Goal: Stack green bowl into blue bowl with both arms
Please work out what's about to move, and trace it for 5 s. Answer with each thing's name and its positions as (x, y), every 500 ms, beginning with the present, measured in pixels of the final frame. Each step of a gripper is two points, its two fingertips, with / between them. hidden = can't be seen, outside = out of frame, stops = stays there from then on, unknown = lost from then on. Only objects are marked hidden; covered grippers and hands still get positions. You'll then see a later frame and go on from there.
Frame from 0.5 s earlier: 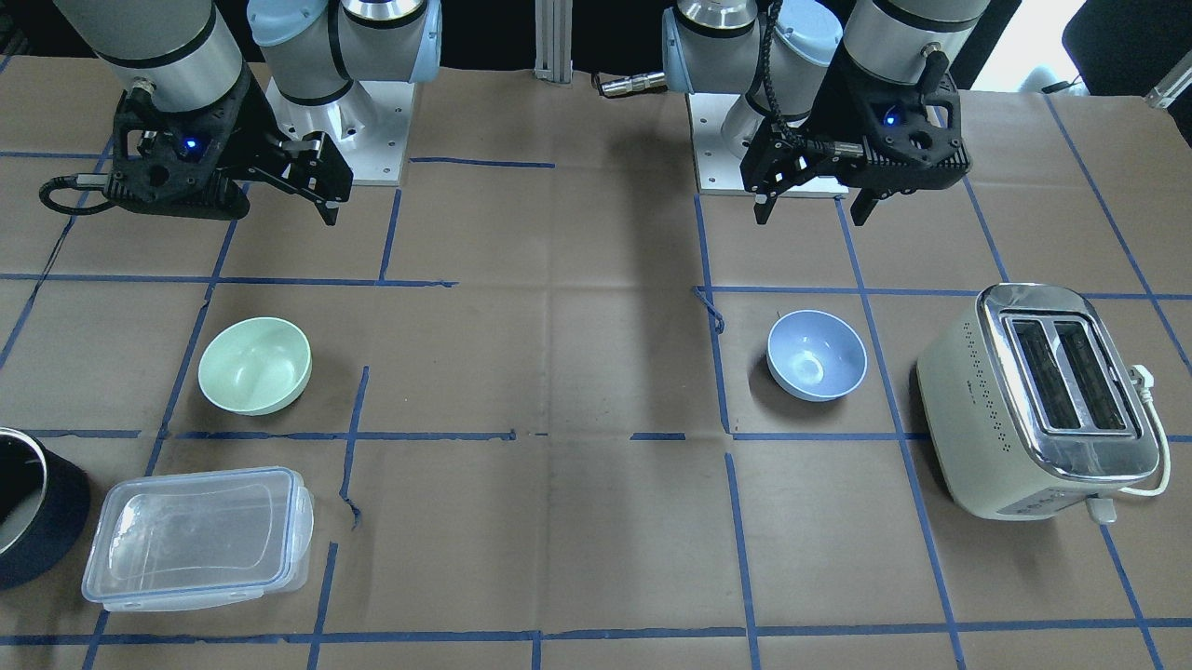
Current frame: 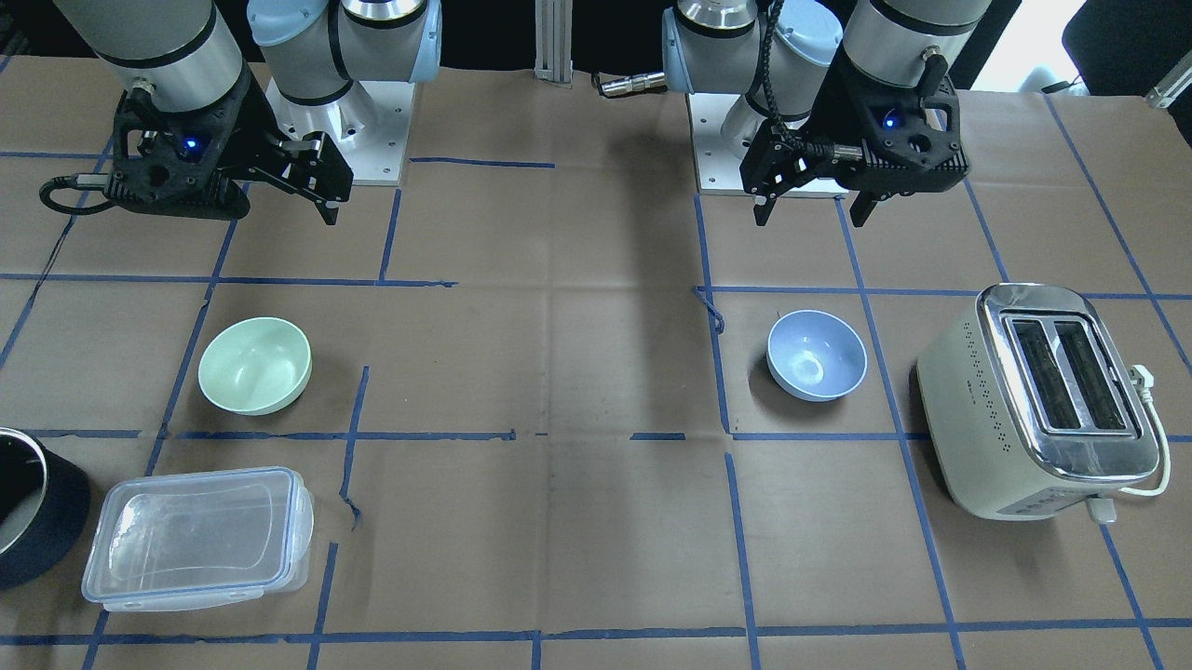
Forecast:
green bowl: (255, 365) (255, 365) (255, 365) (255, 365) (255, 365) (254, 364) (251, 363) (249, 362) (222, 339) (179, 301) (164, 269)
blue bowl: (816, 356) (816, 356) (816, 356) (816, 356) (816, 356) (806, 363) (783, 380) (760, 397) (685, 409) (575, 419) (556, 410)
robot's left gripper: (850, 221)/(762, 219) (853, 224)/(765, 220) (842, 252)/(758, 247) (813, 311)/(745, 310) (792, 353)/(730, 352) (778, 360)/(737, 360) (775, 361)/(773, 361) (748, 379)/(745, 379) (589, 419)/(586, 419) (504, 416)/(501, 416) (508, 398)/(505, 398)
robot's right gripper: (330, 217)/(237, 209) (326, 218)/(232, 211) (242, 226)/(149, 223) (166, 233)/(81, 236) (190, 291)/(113, 292) (229, 336)/(160, 335) (240, 352)/(175, 350) (213, 359)/(199, 359) (176, 358)/(173, 358) (122, 311)/(118, 311) (104, 264)/(100, 264)

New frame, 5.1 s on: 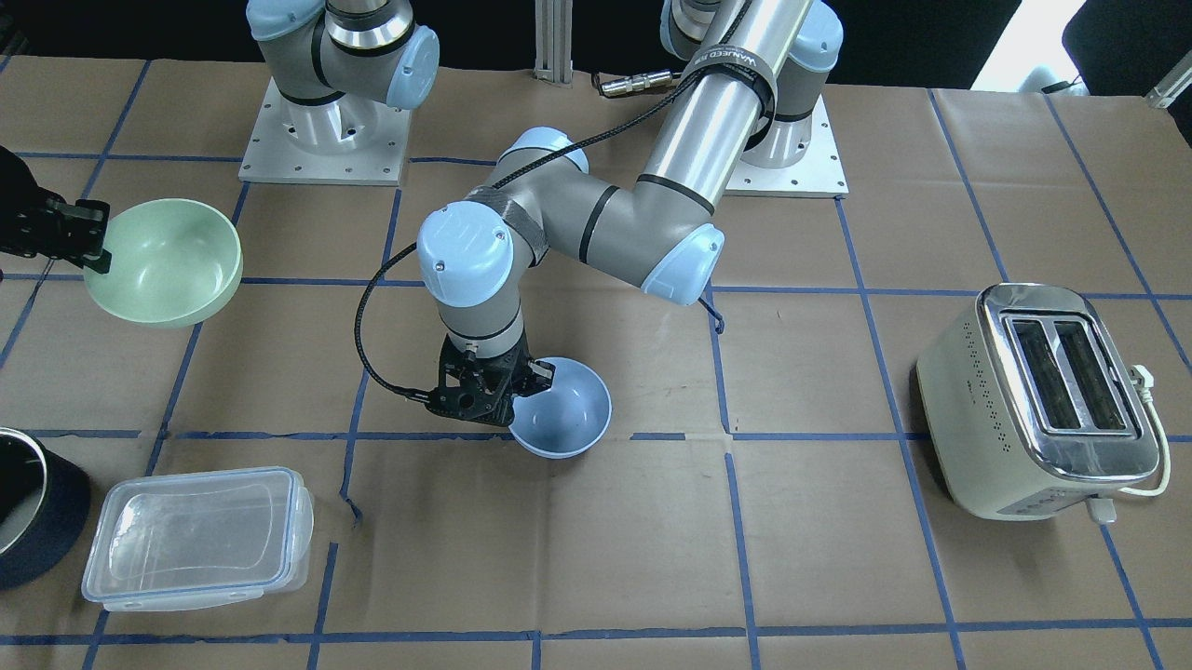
green bowl: (162, 262) (199, 269) (236, 276) (286, 285) (389, 307) (449, 336) (509, 365) (551, 387) (548, 395) stops
robot's left gripper: (507, 399)/(504, 399) (523, 398)/(480, 391) (632, 337)/(551, 330) (772, 249)/(684, 241) (821, 254)/(731, 244) stops
robot's right gripper: (107, 264)/(102, 264) (125, 265)/(120, 265) (156, 269)/(152, 269) (233, 283)/(229, 283) (418, 301)/(414, 301) (510, 314)/(506, 314) (503, 367)/(499, 367) (500, 380)/(497, 380) (511, 384)/(489, 382) (514, 375)/(444, 368) (448, 271)/(368, 260)

